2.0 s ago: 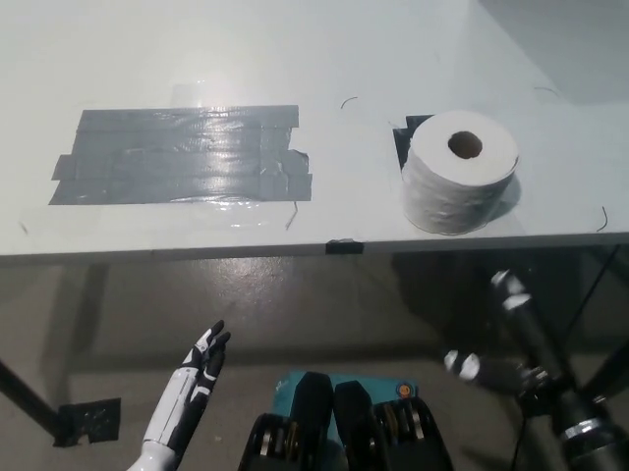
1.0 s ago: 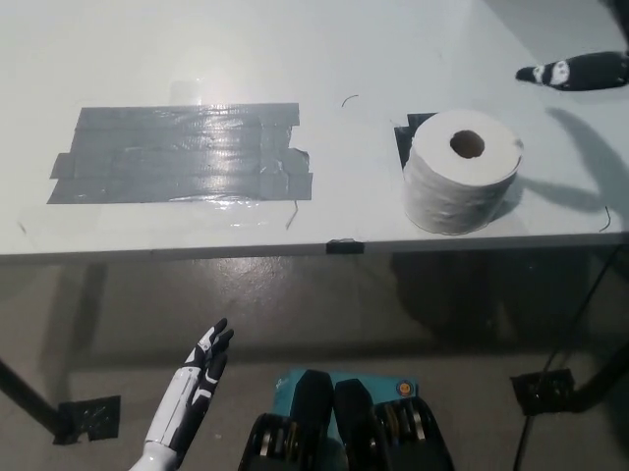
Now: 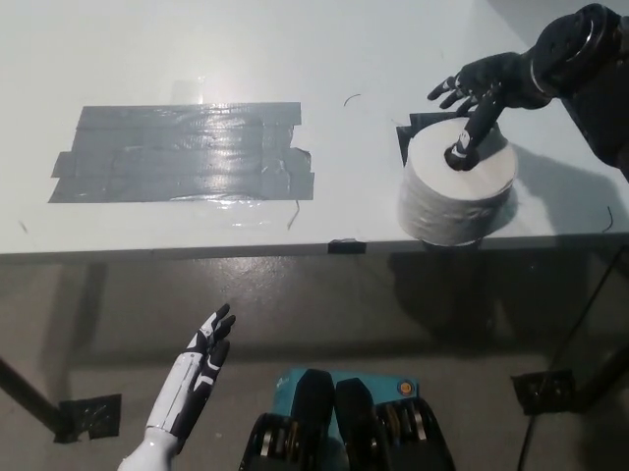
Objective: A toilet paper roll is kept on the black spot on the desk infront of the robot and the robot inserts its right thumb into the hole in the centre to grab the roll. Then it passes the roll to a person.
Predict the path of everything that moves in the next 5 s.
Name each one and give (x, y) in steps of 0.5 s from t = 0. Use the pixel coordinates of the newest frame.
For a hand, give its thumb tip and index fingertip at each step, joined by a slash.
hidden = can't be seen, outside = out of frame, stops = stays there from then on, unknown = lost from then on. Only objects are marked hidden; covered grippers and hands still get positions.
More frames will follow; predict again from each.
white toilet paper roll: (457, 182) (458, 182) (460, 185) (459, 189) (442, 186) (460, 172) (479, 149) (498, 124) (494, 89) (491, 51) (478, 53)
left robot hand: (225, 340)/(228, 304) (227, 340)/(231, 303) (229, 336)/(232, 299) (231, 331)/(234, 294) (232, 328)/(235, 291) (231, 320)/(234, 284) (232, 318)/(235, 283) (234, 305)/(236, 270) (237, 273)/(240, 236) stops
right robot hand: (454, 162)/(429, 97) (456, 163)/(432, 101) (468, 169)/(447, 113) (456, 170)/(416, 130) (439, 165)/(425, 128) (468, 147)/(469, 110) (500, 140)/(508, 109) (510, 139)/(518, 114) (503, 112)/(482, 107) (497, 80)/(443, 95) (485, 81)/(437, 97)

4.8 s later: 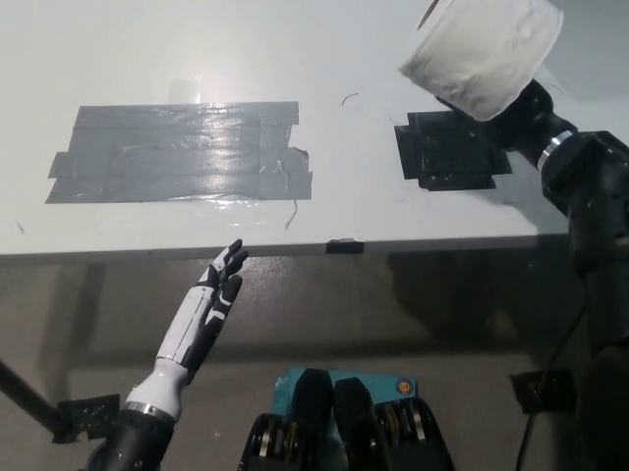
white toilet paper roll: (483, 51) (471, 57) (446, 60) (375, 68) (364, 96) (354, 111) hidden hidden hidden hidden hidden
left robot hand: (238, 275)/(241, 239) (239, 276)/(241, 240) (241, 278)/(242, 244) (242, 277)/(243, 243) (244, 275)/(244, 241) (247, 274)/(247, 239) (248, 271)/(248, 237) (247, 273)/(247, 240) (241, 305)/(241, 274) (240, 340)/(240, 309) (240, 362)/(240, 331)
right robot hand: (488, 80)/(437, 95) (480, 83)/(437, 100) (455, 83)/(442, 86) (396, 84)/(435, 64) (380, 103)/(419, 69) (370, 133)/(406, 90) (392, 151)/(412, 77) (402, 209)/(418, 109) (412, 318)/(443, 223) (429, 366)/(462, 288) (433, 385)/(466, 315)
human hand: outside (323, 41)/(351, 128) (291, 134)/(325, 206) (298, 96)/(332, 183) (296, 52)/(313, 157) (313, 69)/(306, 162) outside outside outside outside outside

